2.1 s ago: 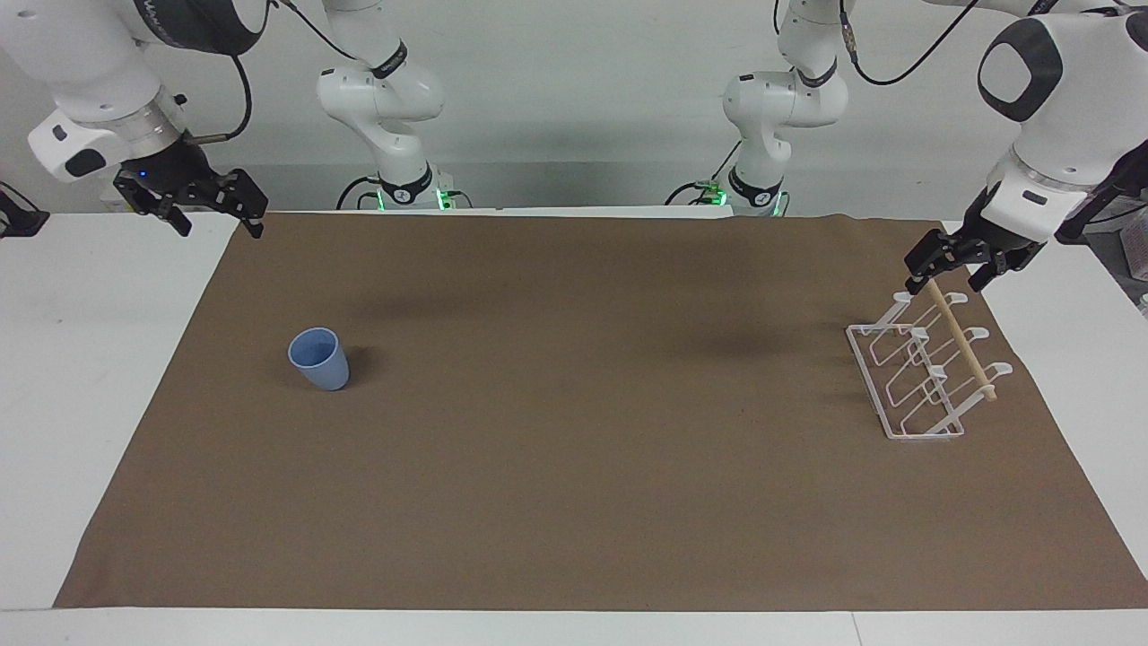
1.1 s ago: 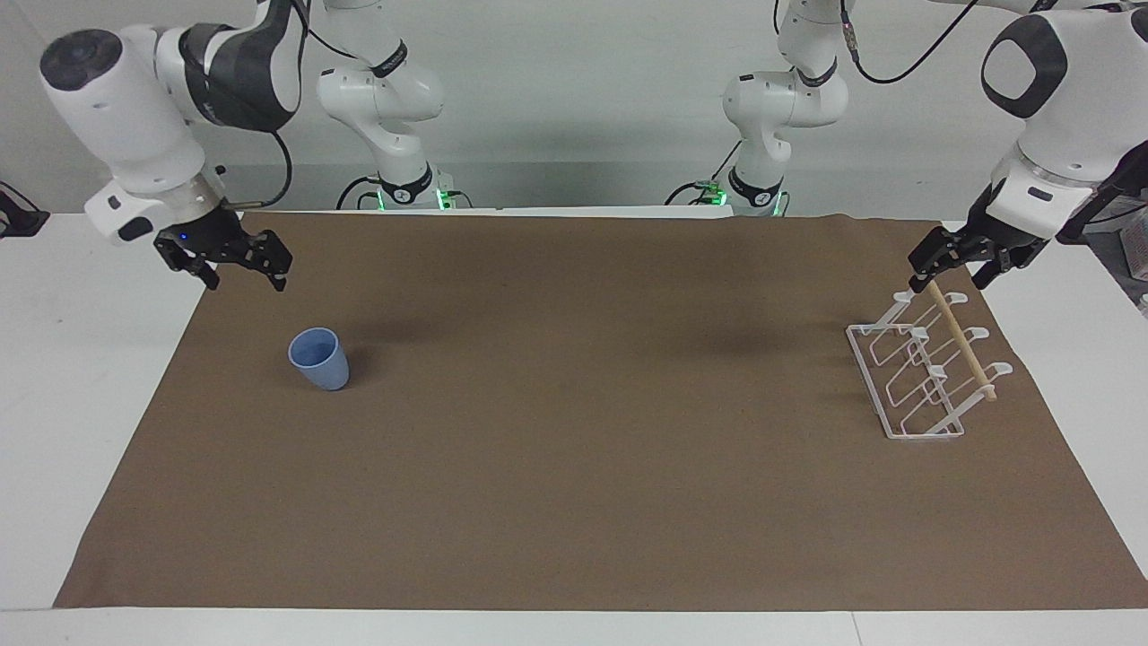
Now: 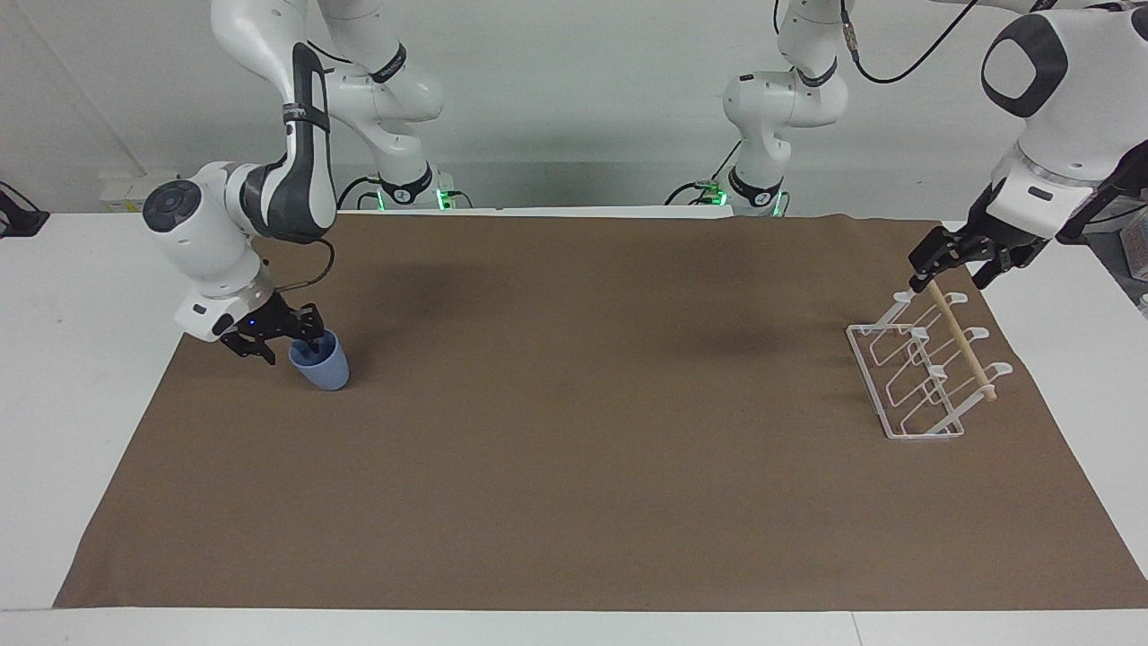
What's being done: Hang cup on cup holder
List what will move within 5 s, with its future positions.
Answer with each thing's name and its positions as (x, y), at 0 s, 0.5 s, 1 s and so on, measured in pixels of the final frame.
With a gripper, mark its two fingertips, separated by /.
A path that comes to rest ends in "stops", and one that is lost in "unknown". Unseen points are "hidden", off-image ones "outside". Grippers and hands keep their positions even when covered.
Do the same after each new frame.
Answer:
blue plastic cup: (319, 359) (321, 357) (371, 342) (501, 311) (585, 286) (623, 273) (632, 271) stops
robot's left gripper: (920, 285)/(979, 281) (921, 285)/(979, 281) (921, 285)/(979, 281) (919, 282)/(977, 278) (885, 277)/(934, 266) (768, 300)/(786, 267) (698, 294)/(704, 257) (651, 286)/(652, 248) (635, 298)/(634, 260) stops
robot's right gripper: (275, 360)/(317, 350) (300, 359)/(302, 359) (336, 348)/(339, 347) (492, 319)/(493, 318) (567, 287)/(569, 286) (608, 277)/(610, 276) (611, 276)/(613, 275) (612, 274)/(614, 274) (615, 272)/(617, 271) (615, 271)/(617, 271) (602, 278)/(618, 274)

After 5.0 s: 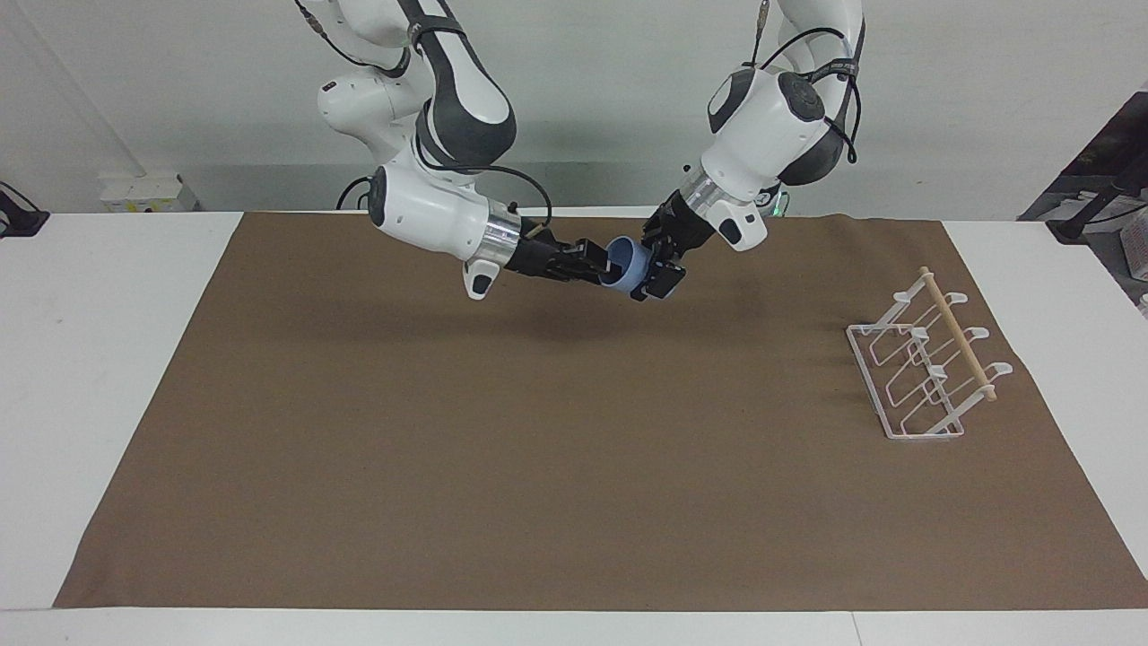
blue plastic cup: (637, 267) (713, 285) (832, 303) (948, 315) (981, 356) (984, 367) (987, 358) (974, 360) (960, 362) (938, 373) (915, 384)
robot's left gripper: (637, 298)/(635, 264) (697, 311)/(694, 275) (840, 327)/(834, 290) (963, 340)/(954, 301) (990, 381)/(993, 339) (987, 394)/(991, 350) (994, 386)/(997, 341) (983, 386)/(988, 341) (962, 388)/(969, 346) (944, 393)/(953, 343) (931, 384)/(941, 333)
robot's right gripper: (605, 277)/(619, 273) (473, 298)/(514, 286) (320, 309)/(374, 312) (203, 230)/(269, 238) (202, 227)/(269, 231) (209, 226)/(276, 229) (205, 226)/(272, 229) stops

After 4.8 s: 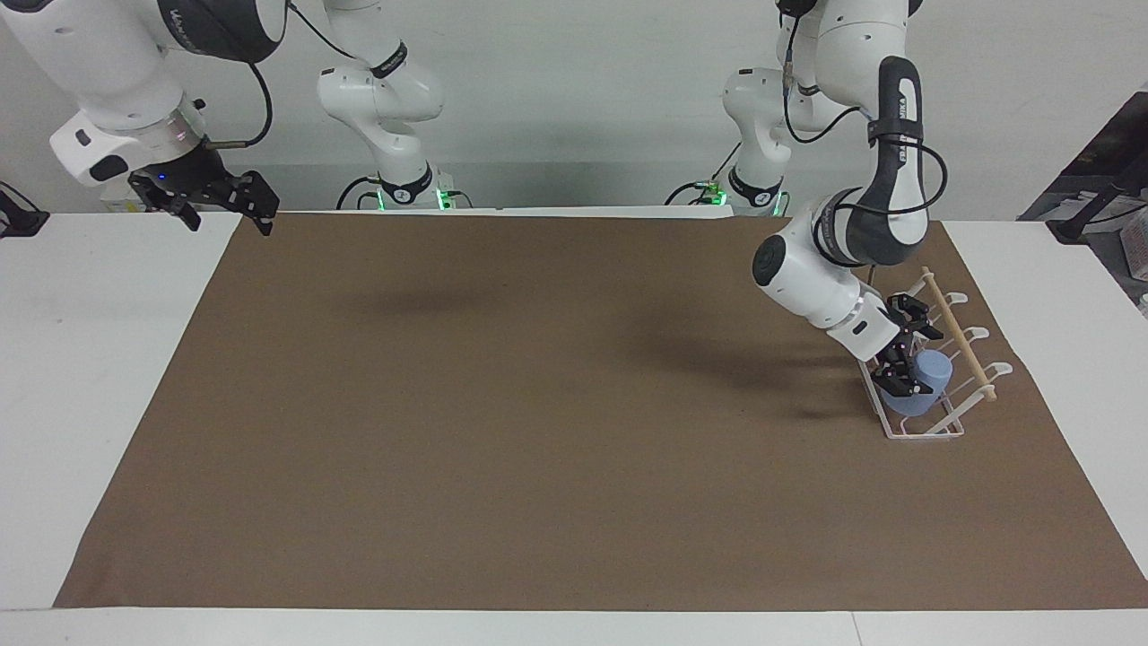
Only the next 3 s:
robot's left gripper: (931, 388)/(940, 338) (935, 377)/(947, 326) (911, 350)/(930, 308) (896, 311)/(945, 290) (908, 271)/(967, 263) (906, 267)/(965, 260) unknown

